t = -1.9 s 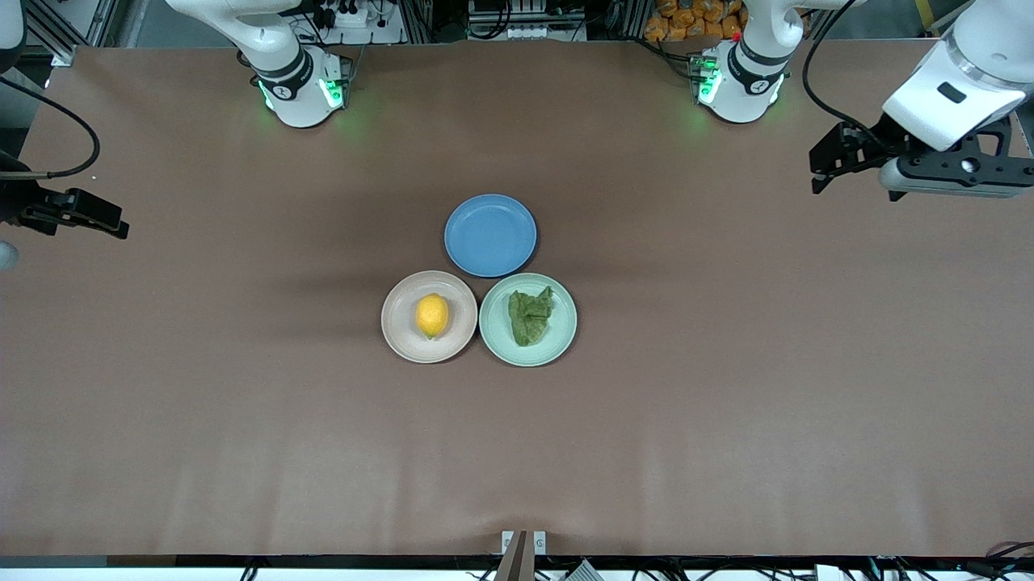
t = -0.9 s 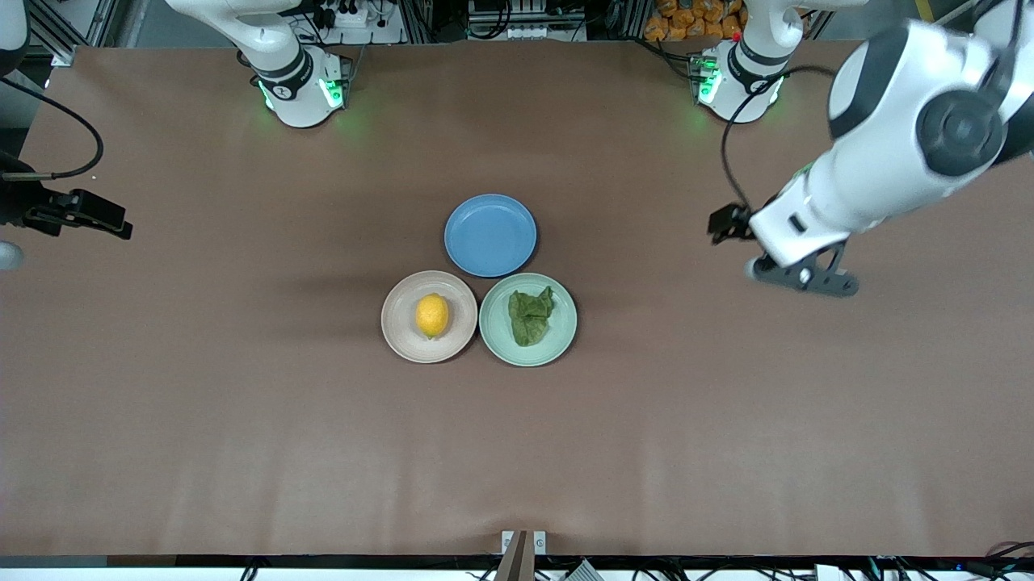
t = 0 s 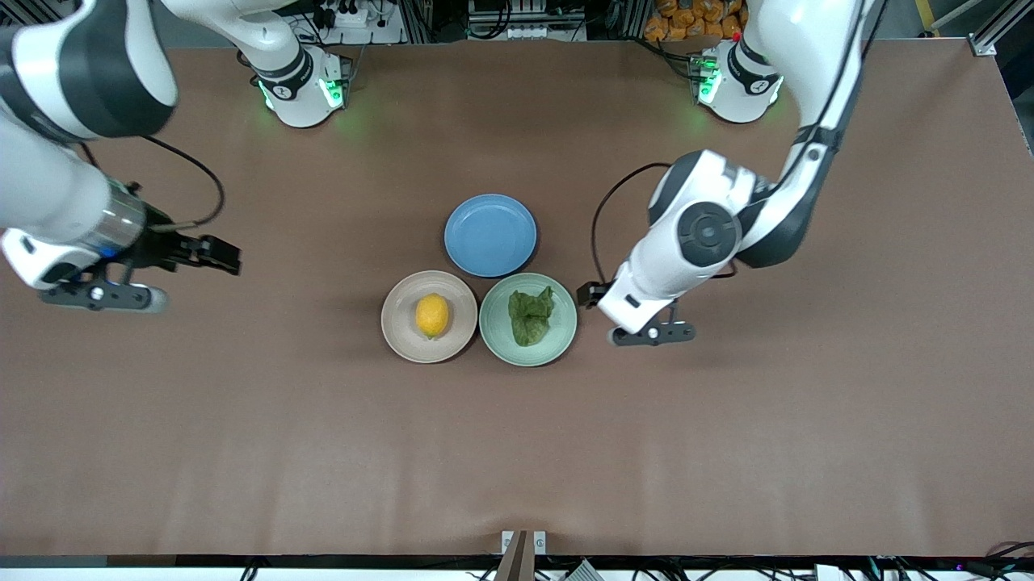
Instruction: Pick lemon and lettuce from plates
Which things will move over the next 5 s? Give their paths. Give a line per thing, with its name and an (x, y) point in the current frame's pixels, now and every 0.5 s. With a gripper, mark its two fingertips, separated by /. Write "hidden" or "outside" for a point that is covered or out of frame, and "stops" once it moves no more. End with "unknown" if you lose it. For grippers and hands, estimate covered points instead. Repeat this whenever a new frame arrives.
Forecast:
yellow lemon: (431, 315) (431, 315) (431, 315) (431, 315) (431, 315) (431, 315) (431, 315) (429, 317) (410, 328) (343, 337) (262, 331)
green lettuce leaf: (530, 315) (530, 315) (529, 315) (528, 316) (527, 316) (523, 316) (521, 316) (520, 319) hidden hidden (727, 290)
robot's left gripper: (589, 305)/(637, 301) (540, 318)/(583, 311) (520, 320)/(561, 312) (512, 321)/(551, 312) (509, 323)/(547, 313) (503, 322)/(542, 313) (512, 326)/(535, 320) (520, 327)/(522, 327) (538, 319)/(539, 318) (604, 303)/(605, 302) (708, 299)/(709, 299)
robot's right gripper: (177, 265)/(236, 268) (263, 284)/(316, 294) (336, 308)/(383, 320) (379, 312)/(424, 322) (404, 313)/(447, 321) (410, 313)/(452, 320) (417, 315)/(454, 321) (418, 319)/(447, 324) (396, 323)/(426, 328) (330, 339)/(364, 342) (246, 334)/(282, 335)

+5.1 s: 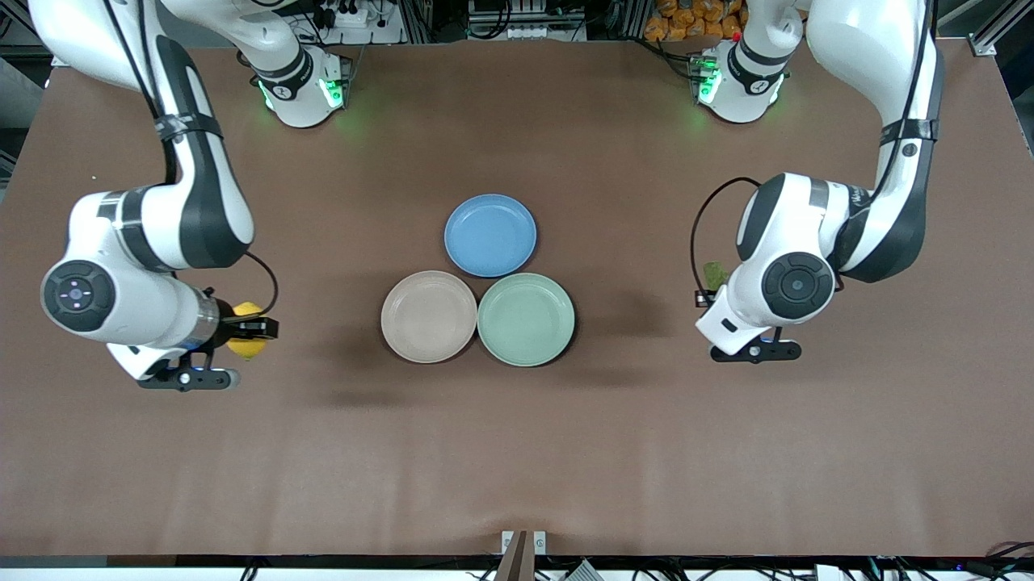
yellow lemon: (246, 329) (225, 329) (228, 332) (242, 336) (242, 332) (238, 336) stops
green lettuce leaf: (727, 290) (745, 287) (717, 315) stops
robot's left gripper: (722, 300)/(724, 300) (742, 297)/(745, 296) (731, 296)/(769, 295) (736, 306)/(790, 302) (728, 320)/(782, 316) (763, 297)/(821, 294) (801, 236)/(866, 238) (833, 212)/(901, 215) (847, 207)/(917, 209) (852, 200)/(922, 202) (848, 195)/(919, 198)
robot's right gripper: (235, 333)/(272, 333) (212, 332)/(250, 332) (215, 336)/(251, 335) (230, 338)/(263, 336) (230, 337)/(262, 334) (229, 345)/(260, 341) (219, 346)/(254, 342) (199, 348)/(244, 343) (172, 344)/(221, 338) (129, 315)/(184, 311) (70, 258)/(134, 255)

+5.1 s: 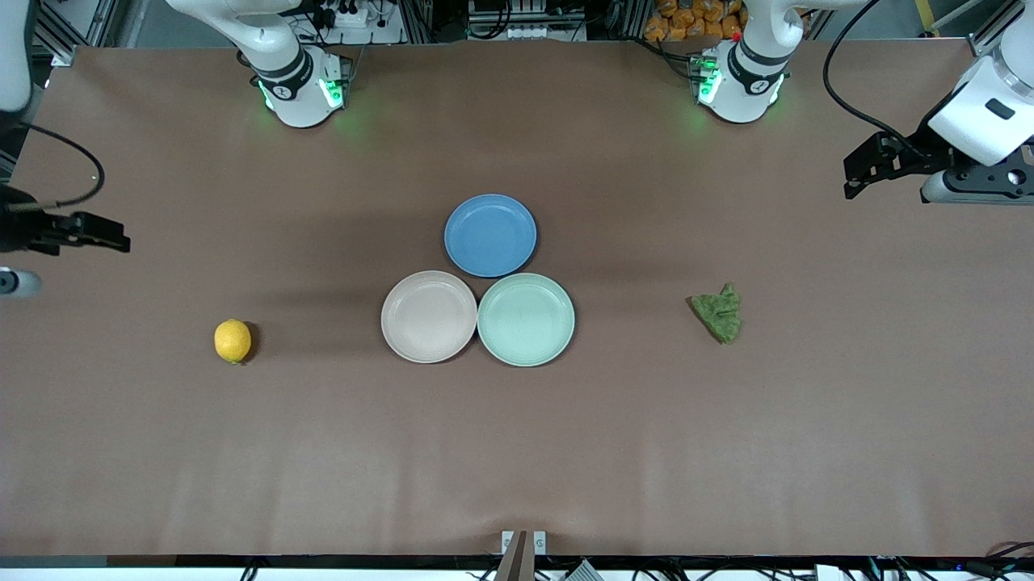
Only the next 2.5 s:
robot's right gripper: (62, 249)/(127, 246) (55, 228)/(121, 224) (65, 236)/(131, 230) (58, 242)/(126, 238) stops

